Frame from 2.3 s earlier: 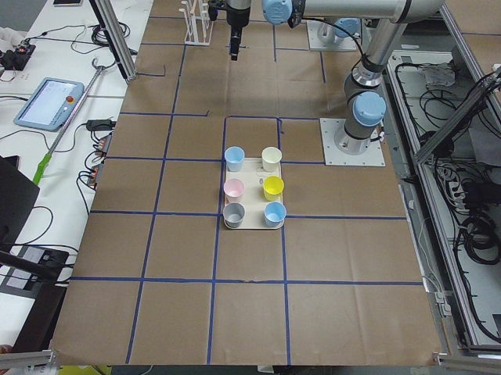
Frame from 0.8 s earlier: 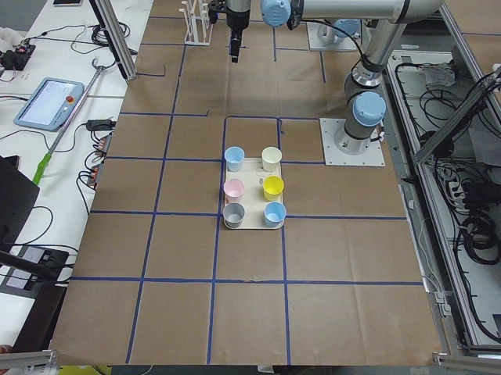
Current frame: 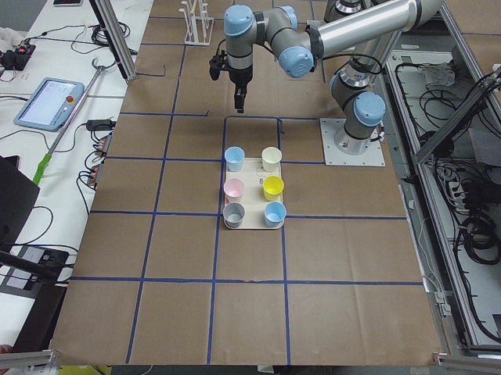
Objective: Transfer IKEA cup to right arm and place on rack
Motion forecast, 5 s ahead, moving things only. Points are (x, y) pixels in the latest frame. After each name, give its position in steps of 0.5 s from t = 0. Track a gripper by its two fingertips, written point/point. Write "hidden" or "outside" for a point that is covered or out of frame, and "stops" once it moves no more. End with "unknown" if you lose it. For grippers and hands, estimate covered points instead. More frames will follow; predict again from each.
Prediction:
light blue cup: (234, 159) (234, 159) (234, 159) (234, 159) (234, 159) (234, 159) (233, 156) (222, 129) (208, 99) (190, 64) (192, 43)
robot's left gripper: (241, 112)/(244, 94) (238, 131)/(241, 113) (238, 147)/(240, 130) (238, 156)/(241, 138) (239, 157)/(241, 140) (238, 153)/(239, 148) (235, 148)/(235, 147) (227, 121)/(227, 121) (209, 88)/(209, 88) (191, 57)/(191, 56) (199, 34)/(200, 34)
robot's right gripper: outside outside outside outside outside outside outside outside (218, 2)/(224, 0) outside/(224, 2) outside/(233, 7)

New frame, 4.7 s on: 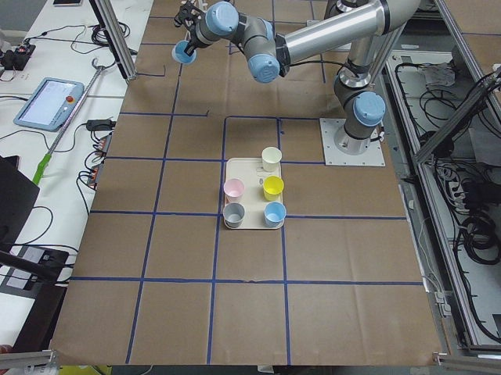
light blue cup: (184, 52) (196, 38) (205, 29) (214, 22) (220, 16) stops
robot's left gripper: (191, 47)/(191, 46) (205, 33)/(206, 32) (215, 26)/(216, 26) (228, 17)/(228, 17) (231, 15)/(231, 15) (231, 15)/(232, 15) (231, 15)/(232, 15) (231, 15)/(232, 14) (231, 15)/(231, 15) (228, 15)/(230, 14) (222, 19)/(237, 10)
robot's right gripper: outside/(226, 3) outside/(234, 8) outside/(234, 11) outside/(234, 14) (222, 2)/(232, 18) (218, 3)/(229, 20) (215, 6)/(226, 22) (212, 7)/(224, 23) (213, 11)/(222, 24) stops

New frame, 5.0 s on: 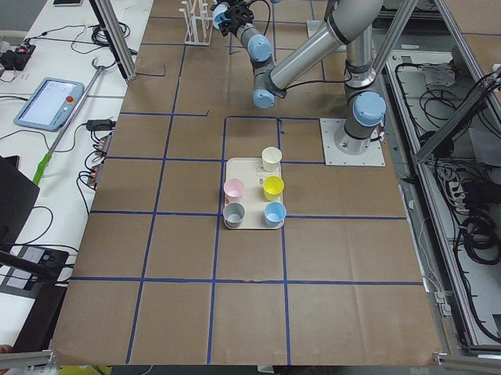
light blue cup: (221, 16) (218, 12) hidden hidden hidden hidden hidden (178, 4) (180, 9) (181, 14) (182, 17)
robot's left gripper: (222, 19)/(236, 10) (212, 29)/(229, 17) (193, 42)/(210, 27) (174, 70)/(181, 50) (194, 80)/(197, 63) (227, 74)/(228, 58) (238, 71)/(239, 55) (252, 90)/(253, 74) (268, 122)/(269, 104) (275, 138)/(277, 119) (271, 146)/(273, 128)
robot's right gripper: (213, 12)/(221, 23) (209, 7)/(217, 19) outside/(204, 6) outside outside outside outside (173, 2)/outside (176, 6)/(178, 0) (176, 4)/outside outside

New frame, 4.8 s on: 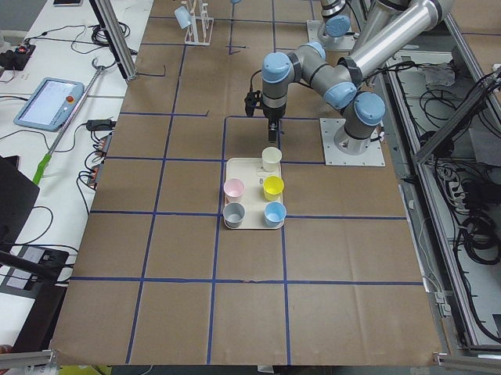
cream cup: (271, 159) (271, 159) (271, 159) (271, 160) (270, 161) (249, 143) (220, 120) (194, 92) (180, 51) (188, 39) (196, 27)
robot's left gripper: (273, 142)/(274, 123) (270, 152)/(272, 135) (273, 159)/(274, 142) (273, 159)/(274, 145) (273, 153)/(273, 152) (261, 145)/(261, 145) (235, 122)/(235, 121) (195, 78)/(196, 78) (186, 44)/(186, 43) (196, 29)/(196, 29) (207, 27)/(208, 27)
robot's right gripper: outside outside outside outside outside outside outside outside/(211, 1) outside/(211, 2) outside/(213, 5) outside/(214, 7)

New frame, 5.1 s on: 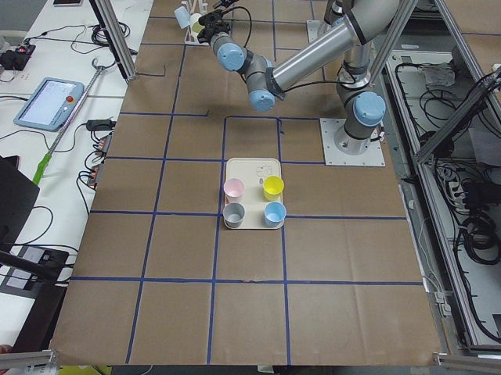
cream cup: (198, 24) (205, 21) (212, 19) (218, 16) (218, 16) (218, 17) (218, 17) (218, 17) (218, 17) (217, 15) (212, 10)
robot's left gripper: (209, 25)/(210, 25) (220, 21)/(220, 21) (225, 19)/(226, 19) (227, 18)/(228, 17) (228, 17)/(228, 17) (228, 17)/(228, 17) (228, 17)/(228, 17) (228, 17)/(228, 17) (226, 17)/(229, 16) (219, 19)/(236, 12) (208, 27)/(228, 16)
robot's right gripper: outside/(215, 8) outside/(218, 13) (211, 1)/(222, 19) (211, 3)/(222, 21) (211, 5)/(222, 23) (211, 8)/(223, 25) (211, 9)/(222, 26) (211, 13)/(220, 25) (212, 13)/(220, 25) (211, 13)/(220, 25) (205, 5)/(213, 18)

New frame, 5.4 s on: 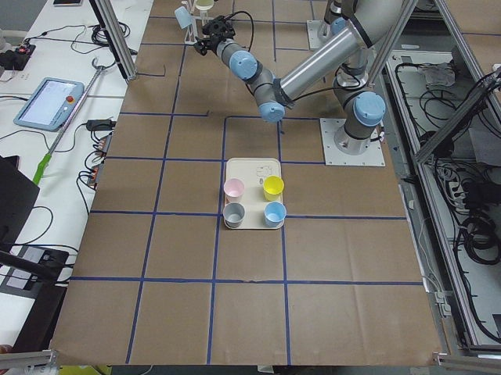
cream cup: (204, 2) hidden hidden hidden hidden hidden (187, 0) stops
robot's left gripper: (198, 39)/(217, 26) (179, 74)/(191, 57) (186, 87)/(192, 70) (214, 81)/(215, 64) (233, 70)/(234, 54) stops
robot's right gripper: outside/(204, 1) outside outside outside outside outside outside outside outside outside outside

